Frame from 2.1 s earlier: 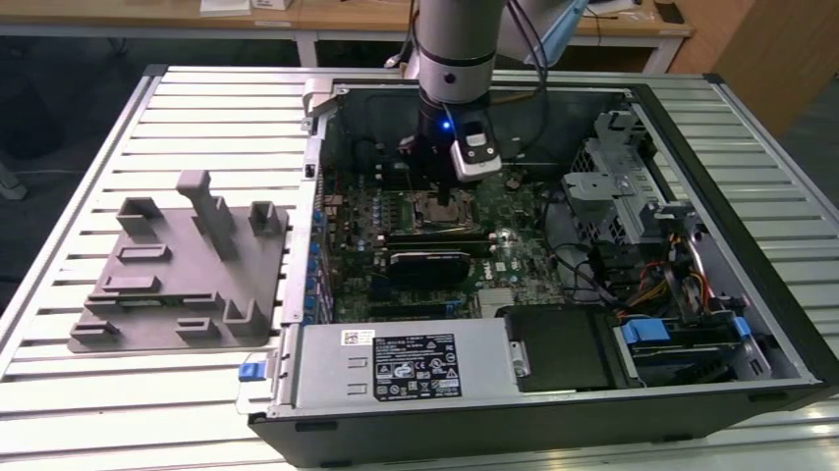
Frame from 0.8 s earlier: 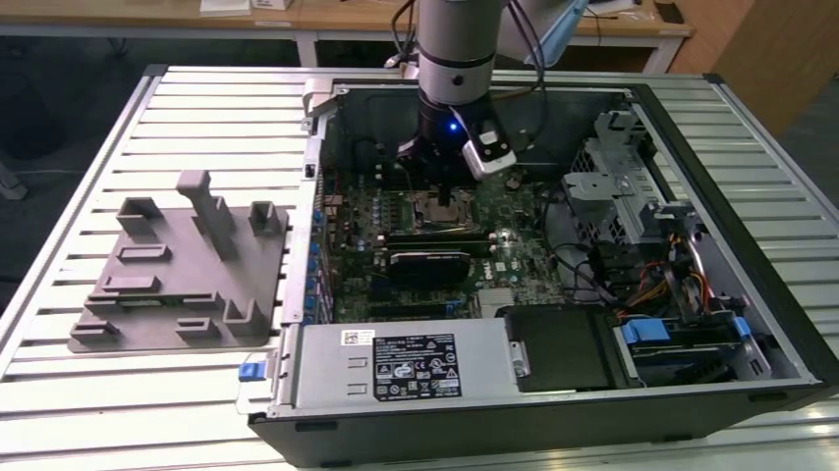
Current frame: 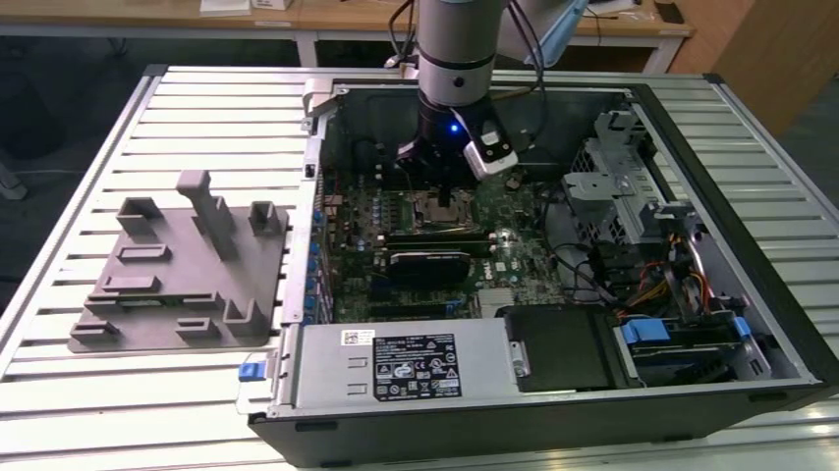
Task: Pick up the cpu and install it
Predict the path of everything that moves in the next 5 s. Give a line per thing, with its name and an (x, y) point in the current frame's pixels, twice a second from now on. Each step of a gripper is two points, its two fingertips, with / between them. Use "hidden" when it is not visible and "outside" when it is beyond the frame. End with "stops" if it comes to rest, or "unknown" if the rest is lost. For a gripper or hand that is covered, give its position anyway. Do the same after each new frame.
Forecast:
gripper: (442, 207)/(442, 207) (442, 207)/(442, 207) (438, 207)/(437, 207) (430, 207)/(430, 207) (426, 209)/(426, 209) (423, 210)/(423, 210) stops

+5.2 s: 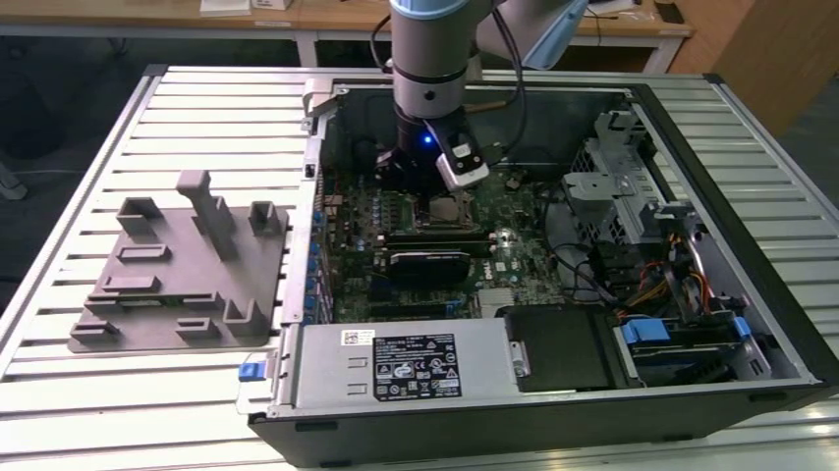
gripper: (424, 215)/(423, 215) (426, 215)/(426, 215) (428, 215)/(427, 215) (428, 213)/(428, 213) (428, 211)/(428, 211) (429, 208)/(428, 208) (429, 204)/(429, 204) (429, 203)/(429, 203) stops

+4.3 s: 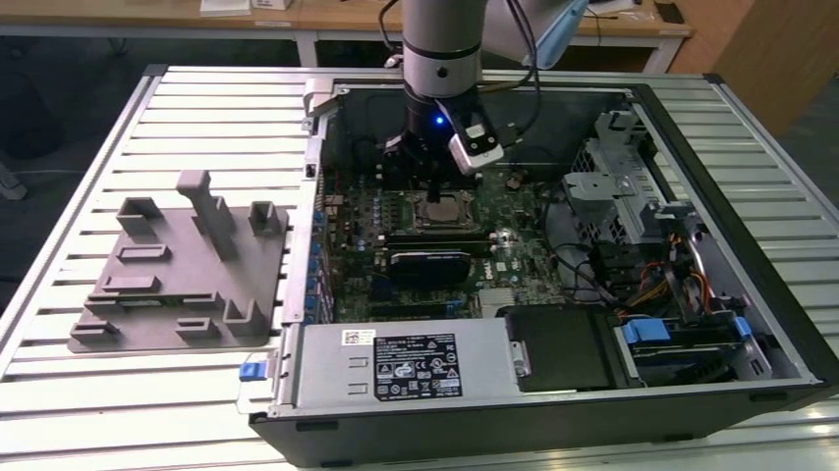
gripper: (434, 203)/(433, 203) (434, 201)/(434, 201) (435, 197)/(435, 197) (435, 196)/(435, 196) (435, 196)/(435, 196) (435, 196)/(434, 196) (431, 196)/(430, 196) (426, 196)/(426, 196) (420, 197)/(420, 197) (414, 197)/(413, 197) (406, 197)/(406, 197)

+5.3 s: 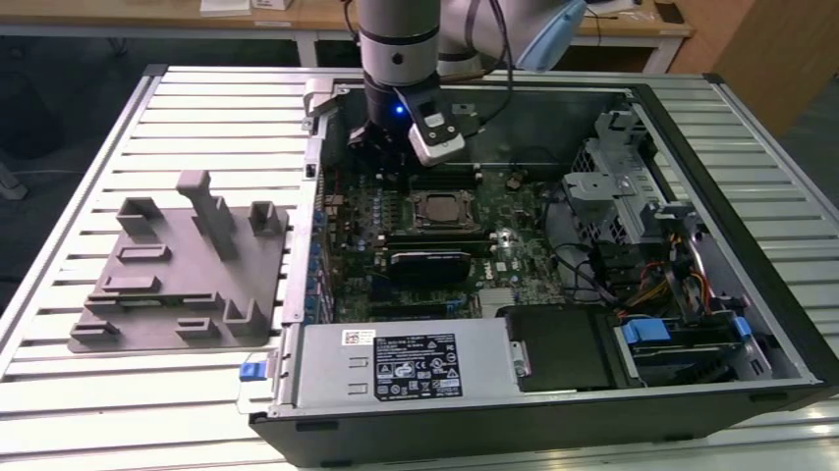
metal CPU socket lever: (406, 177) (406, 177) (407, 177) (407, 177) (408, 177) (409, 177) (411, 177) (421, 179) (431, 181) stops
gripper: (404, 197)/(403, 197) (403, 194)/(403, 194) (402, 191)/(402, 191) (401, 187)/(400, 187) (396, 180)/(395, 180) (395, 173)/(394, 173) (395, 172)/(394, 172) (403, 172)/(402, 172) (415, 172)/(415, 172) (428, 172)/(428, 172) (437, 172)/(437, 172)

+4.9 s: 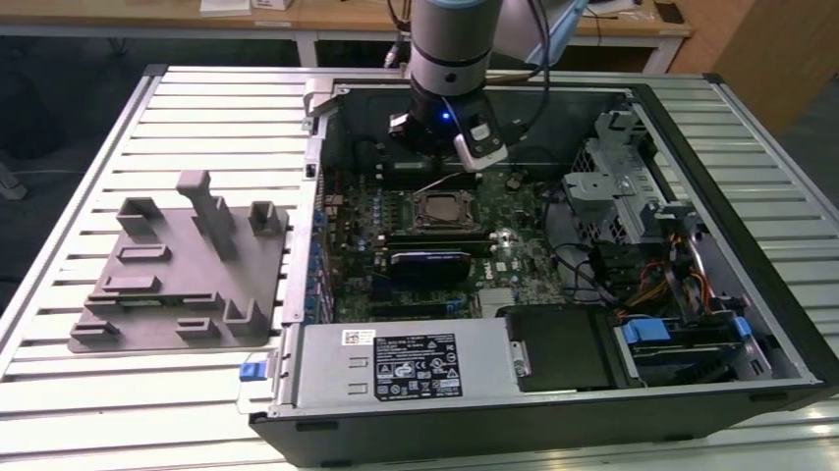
gripper: (436, 172)/(435, 172) (439, 172)/(438, 172) (439, 174)/(439, 174) (444, 178)/(443, 178) (447, 181)/(446, 181) stops

